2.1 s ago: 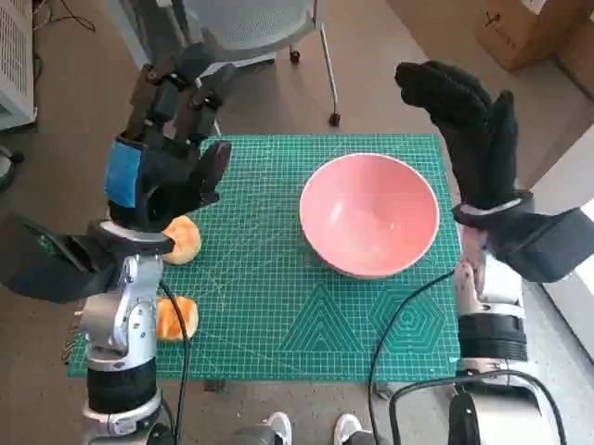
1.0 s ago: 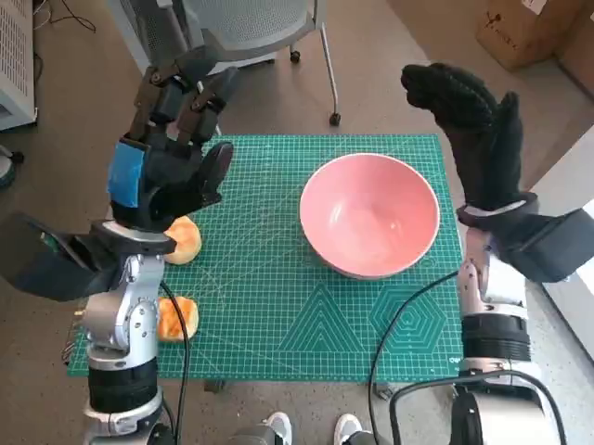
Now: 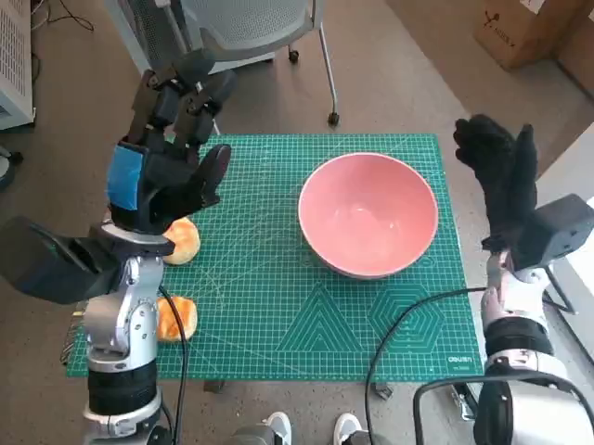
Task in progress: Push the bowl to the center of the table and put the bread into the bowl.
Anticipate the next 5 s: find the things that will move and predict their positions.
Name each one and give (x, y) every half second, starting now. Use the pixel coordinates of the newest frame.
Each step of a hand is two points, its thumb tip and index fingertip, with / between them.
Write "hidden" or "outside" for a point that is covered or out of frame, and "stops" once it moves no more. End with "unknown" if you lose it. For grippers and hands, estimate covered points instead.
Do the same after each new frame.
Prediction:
pink bowl: (368, 216) (368, 216) (362, 218) (333, 226) (313, 233) (303, 240) stops
hand on the left: (226, 146)/(211, 54) (223, 149)/(208, 56) (220, 153)/(203, 60) (212, 161)/(188, 67) (200, 167)/(171, 75) (196, 172)/(165, 79) (182, 175)/(146, 81) (160, 221)/(142, 108) (141, 285)/(155, 159) (138, 341)/(180, 225) (141, 364)/(190, 265)
hand on the right: (527, 127)/(460, 124) (498, 141)/(442, 144) (467, 153)/(421, 161) (432, 152)/(386, 159) (408, 142)/(362, 151) (394, 137)/(347, 147) (427, 104)/(365, 109) (466, 81)/(378, 69) (481, 71)/(378, 51) (472, 72)/(372, 54) (470, 71)/(370, 54)

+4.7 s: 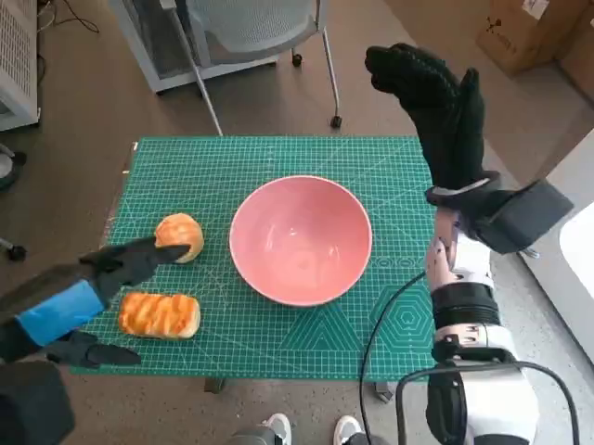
long striped bread: (157, 317) (157, 317) (157, 317) (157, 317) (157, 319) (159, 284) (176, 226) (249, 192) (299, 211) (307, 226) (310, 233)
hand on the left: (139, 360)/(188, 248) (143, 366)/(190, 275) (151, 360)/(189, 279) (157, 353)/(189, 285) (160, 348)/(187, 294) (158, 311)/(188, 257) (169, 253)/(205, 195) (237, 219)/(281, 163) (285, 232)/(331, 186) (288, 245)/(339, 191) (265, 246)/(318, 167)
hand on the right: (471, 70)/(371, 54) (470, 71)/(369, 55) (472, 71)/(371, 54) (475, 70)/(372, 54) (474, 73)/(371, 57) (472, 75)/(370, 59) (472, 76)/(370, 61) (475, 80)/(373, 64) (486, 87)/(385, 69) (495, 92)/(395, 72) (492, 92)/(392, 73)

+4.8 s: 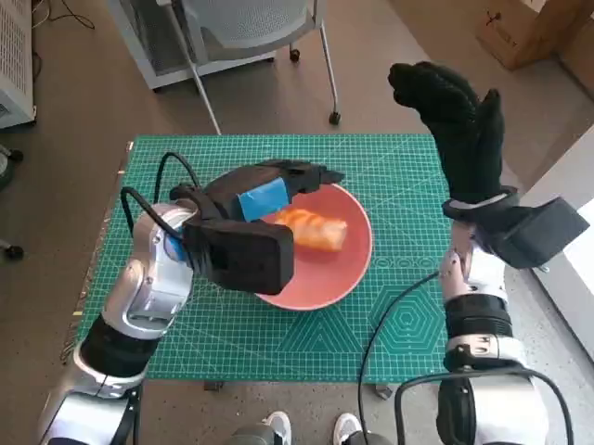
long striped bread: (310, 229) (310, 239) (311, 248) stops
round bread bun: hidden hidden (176, 239) (176, 239) (176, 239) (176, 239) hidden hidden (178, 237) (192, 219) (242, 214)
hand on the left: (286, 248)/(343, 177) (233, 243)/(282, 152) (180, 239)/(222, 127) (170, 245)/(205, 142) (169, 254)/(198, 166) (169, 262)/(192, 191) (174, 268)/(201, 210) (178, 269)/(205, 219) (174, 259)/(204, 214) (187, 241)/(222, 201) (233, 235)/(273, 198)
hand on the right: (494, 92)/(394, 71) (489, 93)/(389, 75) (484, 94)/(384, 78) (483, 94)/(383, 78) (483, 93)/(383, 78) (483, 92)/(383, 77) (486, 93)/(386, 78) (487, 98)/(388, 82) (484, 100)/(386, 84) (479, 101)/(382, 86) (476, 102)/(379, 88)

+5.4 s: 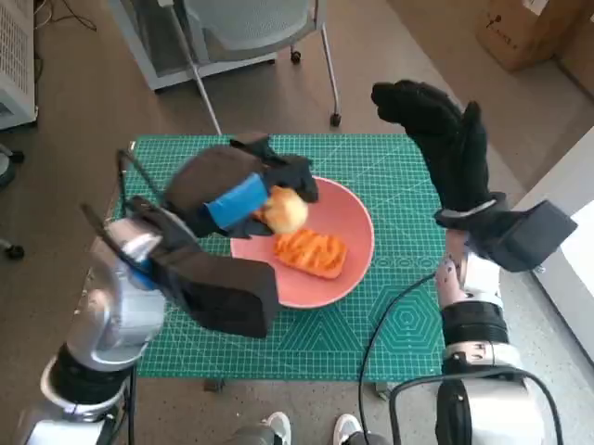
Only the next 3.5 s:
round bread bun: (281, 210) (299, 214) (302, 227) (316, 217) stops
hand on the left: (270, 231)/(314, 196) (286, 238)/(334, 190) (298, 242)/(339, 170) (290, 231)/(315, 133) (262, 176)/(232, 44) (226, 146)/(175, 13) (219, 133)/(165, 2) (231, 129)/(186, 2)
hand on the right: (473, 104)/(377, 90) (477, 110)/(381, 93) (479, 112)/(381, 94) (478, 109)/(376, 89) (483, 106)/(379, 84) (491, 93)/(382, 70) (497, 85)/(385, 62) (498, 80)/(389, 57)

